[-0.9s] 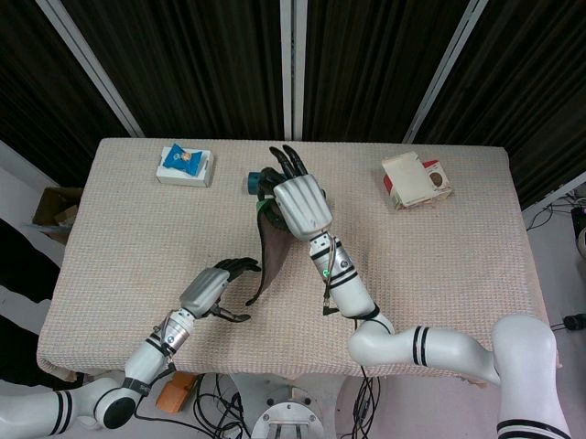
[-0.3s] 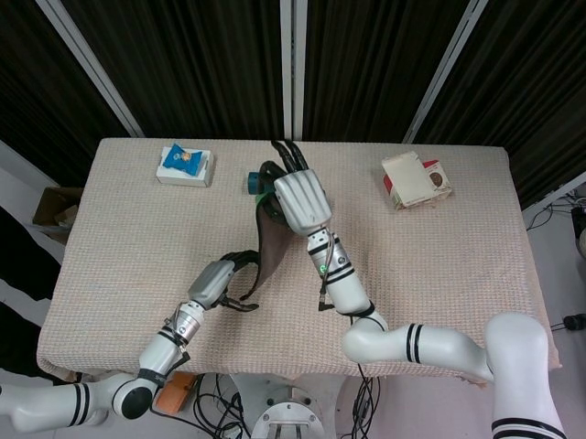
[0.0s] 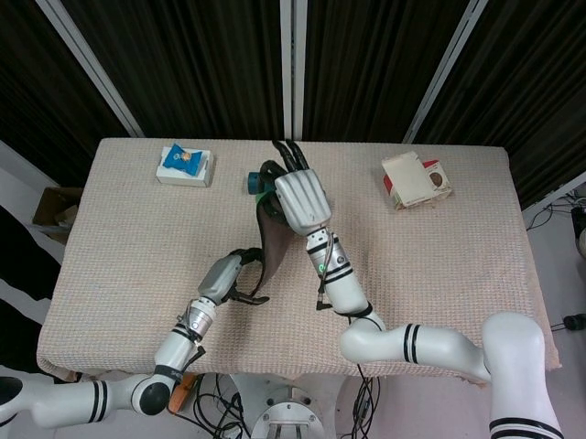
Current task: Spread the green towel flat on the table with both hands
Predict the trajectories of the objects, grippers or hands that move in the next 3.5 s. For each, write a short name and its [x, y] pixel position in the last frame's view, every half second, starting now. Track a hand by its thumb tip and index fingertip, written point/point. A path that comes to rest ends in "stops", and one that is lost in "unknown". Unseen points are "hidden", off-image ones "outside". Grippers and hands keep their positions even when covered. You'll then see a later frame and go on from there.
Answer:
green towel: [274, 235] [278, 233] [286, 226] [265, 179] [263, 215] [263, 240] [260, 251] [259, 261]
left robot hand: [268, 299]/[264, 260] [265, 280]/[267, 270] [216, 252]/[213, 244] [193, 197]/[188, 189] [207, 244]/[210, 232] [211, 283]/[219, 269] [205, 299]/[217, 282] [200, 307]/[216, 286]
right robot hand: [267, 203]/[263, 189] [272, 207]/[266, 194] [316, 209]/[306, 189] [323, 167]/[316, 147] [323, 218]/[314, 203] [316, 264]/[308, 256] [310, 281]/[303, 275] [316, 304]/[296, 287]

